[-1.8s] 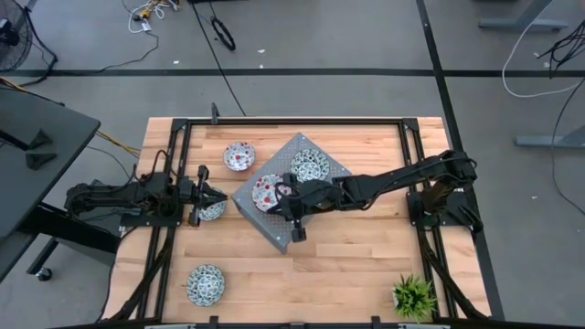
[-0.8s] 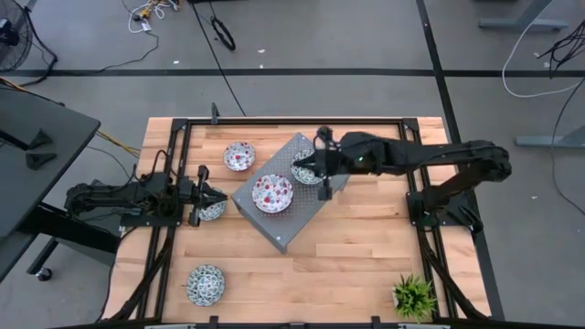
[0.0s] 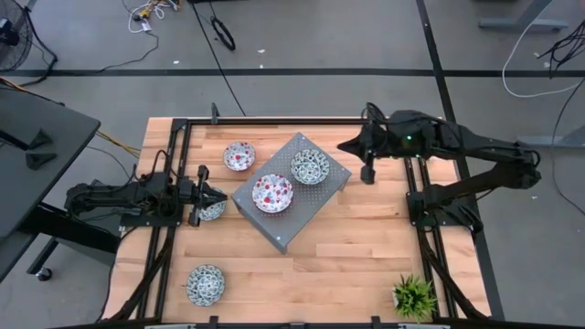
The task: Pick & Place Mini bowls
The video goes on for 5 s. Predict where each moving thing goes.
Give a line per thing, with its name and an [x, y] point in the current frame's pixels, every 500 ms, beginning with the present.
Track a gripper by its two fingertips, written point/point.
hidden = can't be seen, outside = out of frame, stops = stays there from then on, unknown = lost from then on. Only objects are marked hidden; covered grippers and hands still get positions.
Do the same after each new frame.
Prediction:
robot's right gripper: [339, 147]/[339, 147] [359, 161]/[359, 161] [370, 167]/[370, 167] [389, 165]/[389, 165] [415, 157]/[415, 157] [434, 154]/[434, 154] [447, 146]/[447, 146] [455, 140]/[455, 140] stops

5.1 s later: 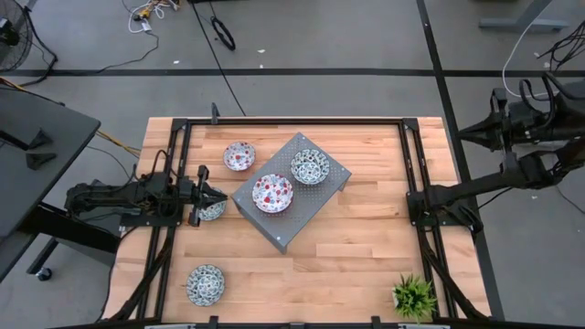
robot's left gripper: [227, 197]/[227, 199] [227, 197]/[227, 199] [227, 197]/[227, 199] [227, 197]/[227, 199] [227, 197]/[227, 199] [227, 197]/[227, 199] [227, 197]/[227, 199] [227, 197]/[227, 199] [222, 189]/[221, 191] [212, 175]/[212, 179] [194, 158]/[191, 173]

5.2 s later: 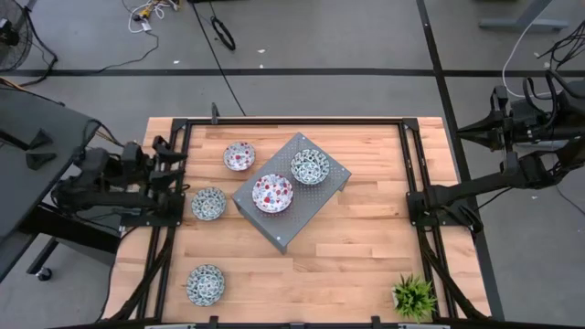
robot's left gripper: [188, 155]/[184, 170] [180, 145]/[178, 161] [174, 133]/[173, 150] [174, 116]/[178, 131] [188, 111]/[194, 126] [189, 96]/[195, 112] [195, 87]/[203, 103] [207, 77]/[215, 92] [214, 67]/[221, 80] [215, 67]/[223, 77] [206, 90]/[215, 98]

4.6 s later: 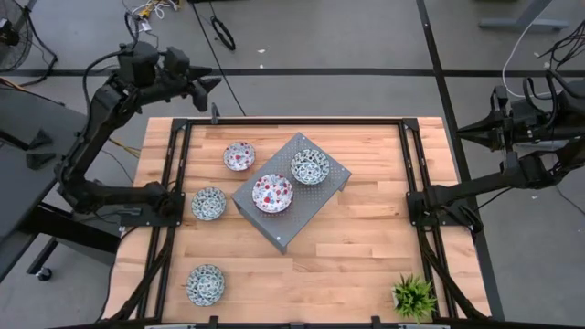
robot's left gripper: [213, 70]/[221, 80] [205, 93]/[214, 100] [206, 105]/[215, 112] [203, 113]/[213, 120] [206, 128]/[213, 136] [211, 149]/[215, 160] [214, 179]/[213, 193] [208, 216]/[201, 231] [204, 243]/[197, 258] [205, 259]/[198, 275] [197, 260]/[190, 275]

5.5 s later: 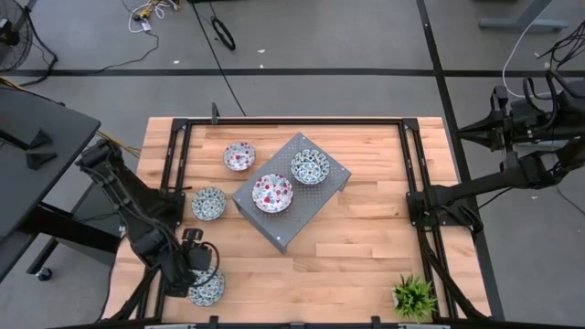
teal mini bowl with blue-green patterned interior: [206, 285] [206, 285] [206, 285] [206, 285] [206, 285] [205, 284] [204, 283] [201, 288] [201, 295] [211, 302] [229, 282]
robot's left gripper: [201, 263]/[197, 278] [201, 262]/[199, 276] [203, 263]/[202, 277] [206, 261]/[205, 274] [205, 263]/[205, 273] [206, 263]/[205, 271] [203, 266]/[203, 270] [201, 270]/[201, 271] [198, 276]/[198, 277] [213, 282]/[213, 283] [230, 259]/[230, 260]

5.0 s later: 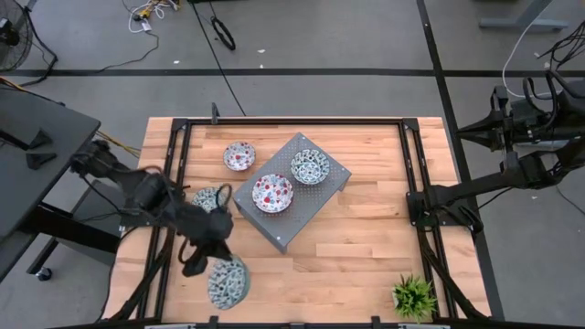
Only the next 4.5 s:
teal mini bowl with blue-green patterned interior: [229, 282] [242, 237] [266, 204] [295, 168] [308, 139] [308, 115] [307, 92] [309, 103] [312, 124] [315, 144]
robot's left gripper: [230, 259]/[230, 260] [239, 214]/[239, 214] [256, 181]/[256, 181] [288, 159]/[288, 159] [300, 134]/[300, 134] [291, 114]/[291, 114] [290, 90]/[290, 90] [307, 95]/[307, 95] [301, 124]/[302, 124] [303, 140]/[304, 141]

